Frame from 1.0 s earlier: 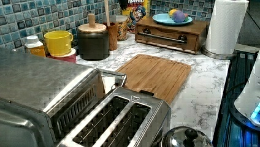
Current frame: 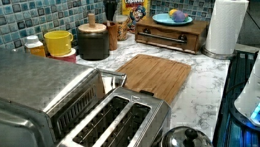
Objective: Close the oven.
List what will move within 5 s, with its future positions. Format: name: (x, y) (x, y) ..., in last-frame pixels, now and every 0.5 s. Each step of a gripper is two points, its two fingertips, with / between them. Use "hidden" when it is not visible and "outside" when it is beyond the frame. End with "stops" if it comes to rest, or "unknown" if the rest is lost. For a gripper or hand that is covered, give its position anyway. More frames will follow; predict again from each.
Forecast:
toaster oven door: (84, 78) (84, 78) (84, 78) (84, 78) (84, 78) (84, 78) (84, 78) (84, 78) (84, 78) (83, 76) (77, 70)
black robot gripper: (111, 22)/(109, 21) (101, 38)/(99, 37) (103, 53)/(100, 52) (102, 61)/(100, 60) (95, 65)/(92, 64) (93, 71)/(90, 70) (97, 75)/(94, 74) (101, 76)/(98, 75) (102, 76)/(99, 74) (100, 68)/(97, 67) (86, 57)/(83, 56)

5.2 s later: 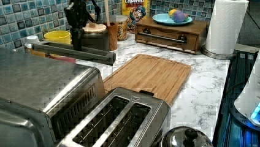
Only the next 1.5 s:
toaster oven door: (75, 67) (84, 78) stops
black robot gripper: (79, 52)/(76, 52) (59, 55)/(55, 55) (58, 63)/(54, 62) (64, 53)/(61, 52)

